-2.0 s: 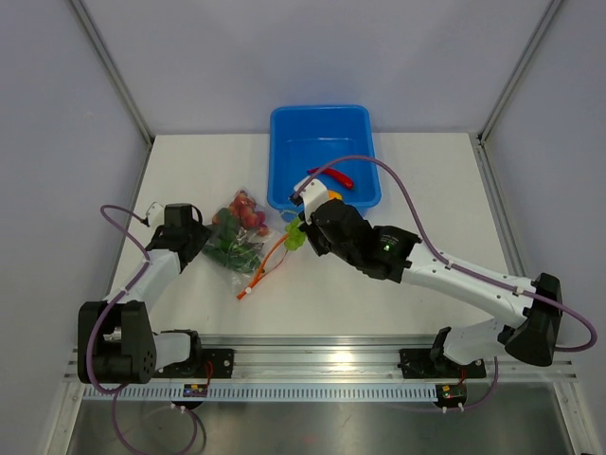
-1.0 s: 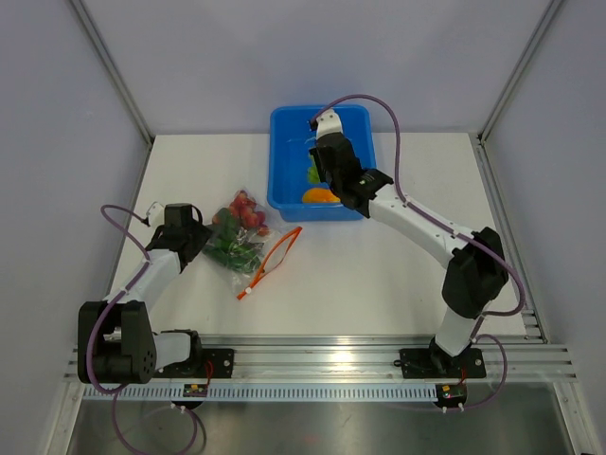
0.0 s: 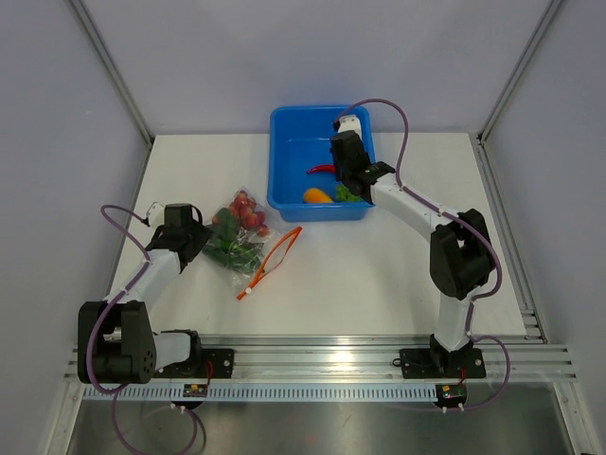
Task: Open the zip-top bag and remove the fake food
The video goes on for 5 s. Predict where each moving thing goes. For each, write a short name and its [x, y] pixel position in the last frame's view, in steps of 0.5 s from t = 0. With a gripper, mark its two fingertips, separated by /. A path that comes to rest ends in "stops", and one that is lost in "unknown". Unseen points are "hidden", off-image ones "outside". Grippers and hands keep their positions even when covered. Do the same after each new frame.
grey toy fish: [227, 237] [227, 237] [227, 237] [225, 235] [220, 231] [217, 231] [216, 235] [214, 240] stops
robot's left gripper: [196, 246]/[205, 233] [196, 246]/[206, 234] [194, 244]/[207, 226] [186, 251]/[199, 227] [192, 252]/[200, 229] [199, 240]/[199, 239] [193, 241]/[193, 241] [191, 246]/[191, 246] stops
robot's right gripper: [343, 168]/[352, 167] [330, 170]/[352, 167] [285, 229]/[310, 225] [260, 255]/[284, 252] [258, 253]/[281, 249] [255, 252]/[275, 247] [265, 243]/[267, 242] [275, 244]/[275, 244] [256, 244]/[263, 242] [265, 253]/[279, 246] [280, 255]/[288, 252]

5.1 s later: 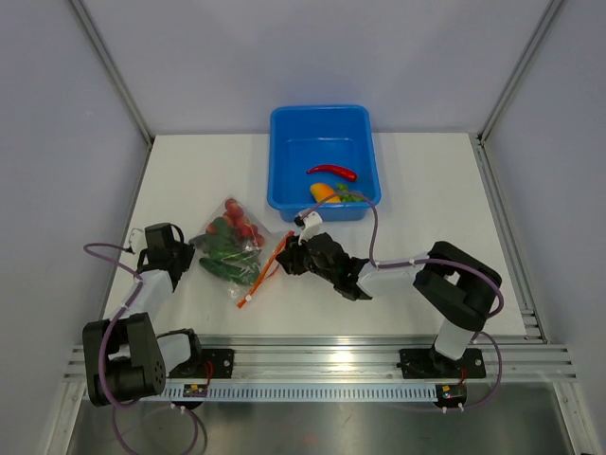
slim green pepper: [236, 257] [234, 257] [231, 259] [227, 263] [226, 264] [227, 264] [227, 264] [227, 264] [231, 260] [240, 245] [252, 236]
dark green cucumber: [226, 270] [226, 270] [224, 273] [218, 277] [217, 278] [218, 278] [218, 279] [218, 279] [222, 277] [228, 266] [233, 258]
robot's right gripper: [277, 256]/[284, 252] [259, 259]/[270, 253] [254, 272]/[266, 262] [241, 290]/[253, 278] [243, 286]/[257, 273] [244, 288]/[258, 273] [245, 285]/[258, 271] [246, 282]/[256, 271] [252, 272]/[256, 269] [262, 265]/[266, 262] [278, 254]/[282, 252]

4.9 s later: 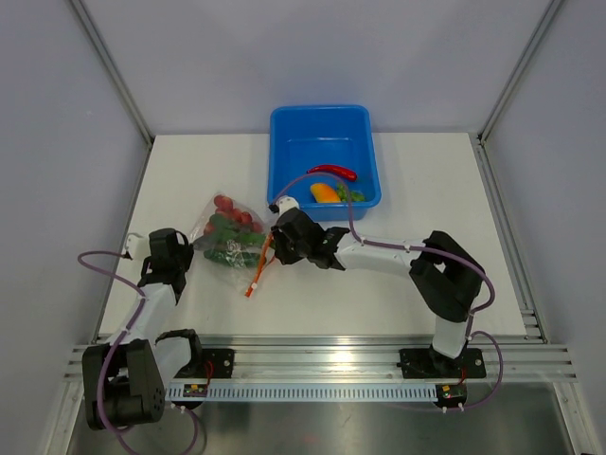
slim green pepper: [248, 238] [278, 223] [298, 215] [311, 203] [323, 190] [329, 194] [313, 195] [305, 194] stops
robot's right gripper: [278, 254]/[282, 252] [296, 235]/[300, 234] [316, 220]/[321, 219] [332, 212]/[337, 211] [343, 197]/[347, 196] [344, 201]/[349, 201] [336, 195]/[355, 196] [307, 226]/[321, 220] [288, 246]/[299, 238] [280, 252]/[290, 243] [288, 248]/[297, 241]

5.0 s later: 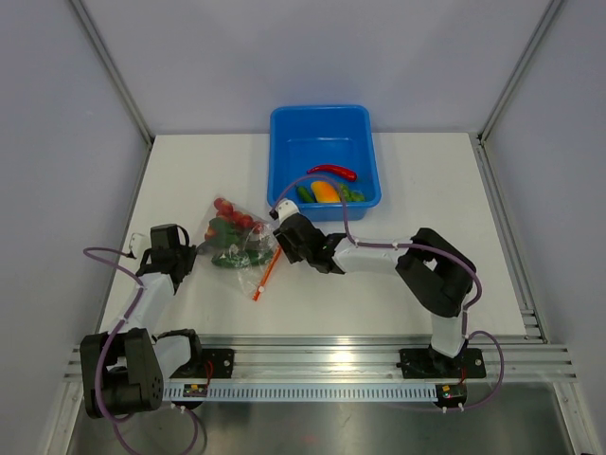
clear zip-top bag with orange zipper: [242, 245] [242, 244] [240, 244] [238, 244] [239, 244] [239, 250] [239, 250] [238, 253] [234, 251] [228, 243] [224, 237]
dark green cucumber: [241, 259] [241, 259] [240, 260] [236, 260] [231, 261] [229, 265] [229, 265] [232, 263] [237, 249] [248, 236] [261, 226]
red grape bunch with leaves: [231, 222] [230, 222] [229, 222] [228, 221] [232, 219] [235, 221] [236, 221] [234, 223] [223, 225] [215, 225] [209, 225]
robot's left gripper: [192, 254]/[192, 254] [192, 255]/[192, 255] [193, 253]/[193, 253] [198, 251]/[198, 251] [199, 249]/[199, 249] [200, 249]/[200, 249] [199, 250]/[199, 250] [190, 249]/[190, 249] [185, 252]/[185, 252] [177, 257]/[177, 257] [172, 260]/[172, 260]
robot's right gripper: [288, 248]/[297, 242] [276, 254]/[285, 246] [258, 264]/[272, 245] [253, 269]/[267, 247] [255, 272]/[262, 259] [245, 283]/[253, 261] [245, 280]/[250, 267] [250, 285]/[256, 271] [261, 273]/[268, 260] [279, 258]/[288, 247] [267, 244]/[277, 235]

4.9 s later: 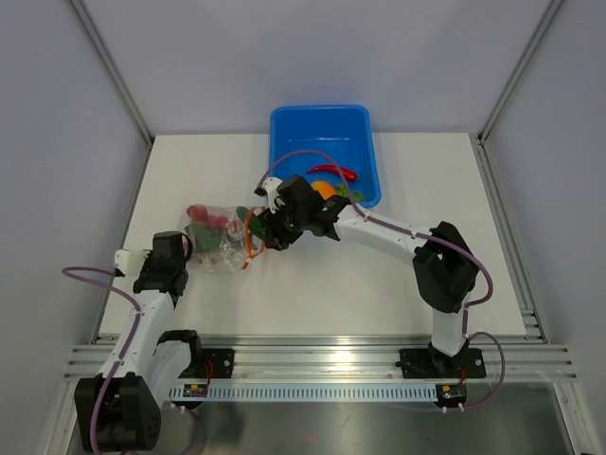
dark green cucumber: [257, 226] [275, 226] [294, 199] [310, 165] [326, 133] [347, 144] [352, 151] stops
robot's right gripper: [268, 245]/[278, 236] [286, 245]/[297, 236] [303, 223]/[315, 218] [306, 170]/[319, 169] [321, 150]/[334, 150] [345, 157]/[358, 157] [342, 156]/[362, 156] [339, 154]/[360, 153] [328, 153]/[345, 152] [298, 191]/[313, 186] [289, 228]/[302, 222]

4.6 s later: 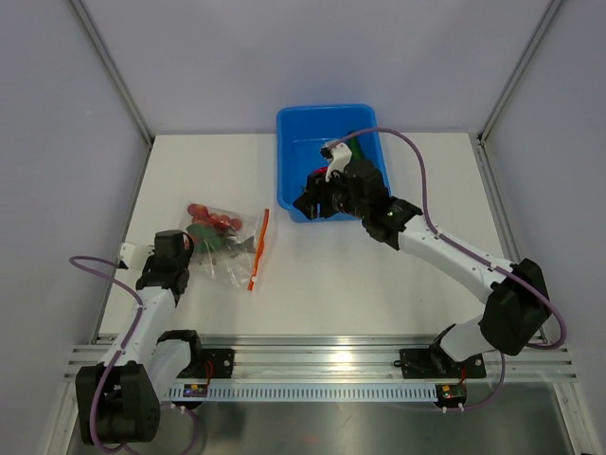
grey toy fish: [231, 249] [231, 249] [231, 249] [231, 249] [230, 249] [230, 249] [229, 249] [229, 250] [236, 255] [248, 251] [264, 244]
robot's right gripper: [295, 203]/[310, 196] [286, 234]/[298, 228] [274, 250]/[285, 243] [266, 250]/[277, 243] [253, 252]/[266, 244] [243, 253]/[255, 245] [244, 251]/[245, 250] [245, 253]/[245, 253] [250, 259]/[250, 259] [253, 264]/[253, 264] [260, 260]/[260, 260]

